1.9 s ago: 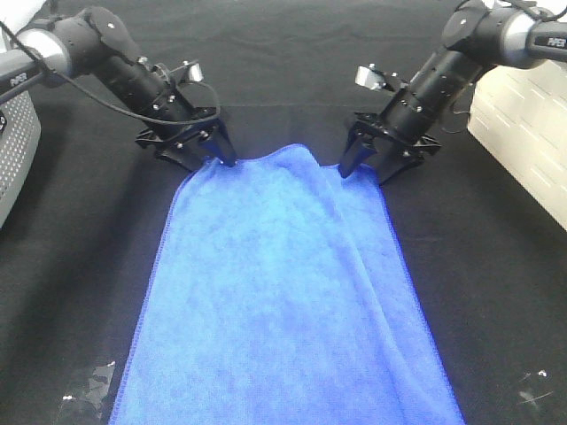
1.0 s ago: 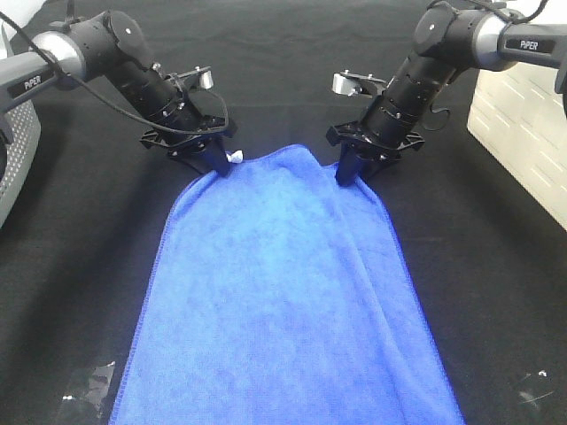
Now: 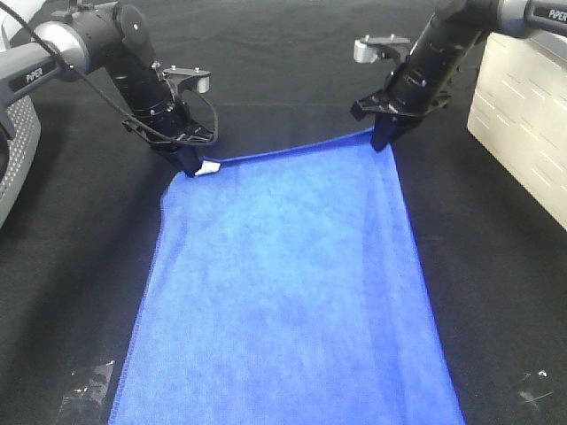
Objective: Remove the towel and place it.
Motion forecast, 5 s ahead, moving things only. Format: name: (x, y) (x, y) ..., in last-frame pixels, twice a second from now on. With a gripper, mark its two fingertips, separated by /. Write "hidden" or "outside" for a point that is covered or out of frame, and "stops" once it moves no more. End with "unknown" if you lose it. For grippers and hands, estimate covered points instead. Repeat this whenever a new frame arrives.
blue towel: (284, 297) (285, 282) (284, 269) (283, 258) (282, 259) (282, 268) (282, 275) stops
left gripper: (190, 174)/(196, 173) (191, 126)/(198, 124) (194, 95)/(203, 93) (200, 70)/(209, 69) (204, 74)/(213, 71) (206, 96)/(215, 92) (208, 110)/(217, 105) (209, 112)/(218, 106) (209, 109)/(222, 99) (207, 108)/(226, 95) (198, 116)/(223, 102)
right gripper: (376, 149)/(381, 149) (378, 122)/(383, 122) (376, 96)/(381, 96) (374, 72)/(379, 73) (371, 69)/(377, 70) (366, 86)/(372, 89) (360, 107)/(367, 110) (358, 111)/(365, 114) (353, 106)/(365, 108) (352, 100)/(370, 100) (354, 100)/(384, 95)

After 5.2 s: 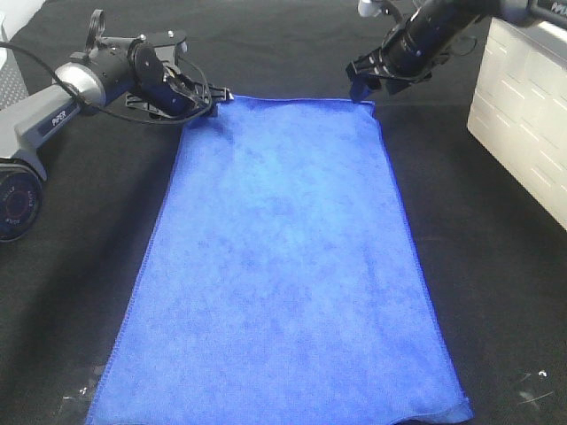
left gripper: (192, 120)/(221, 106) (165, 91)/(201, 83) (137, 61)/(180, 60) (119, 41)/(167, 44) outside outside outside outside outside outside outside
right gripper: (355, 101)/(392, 94) (368, 70)/(412, 66) (380, 39)/(432, 39) (389, 18)/(446, 20) outside outside outside outside outside outside outside

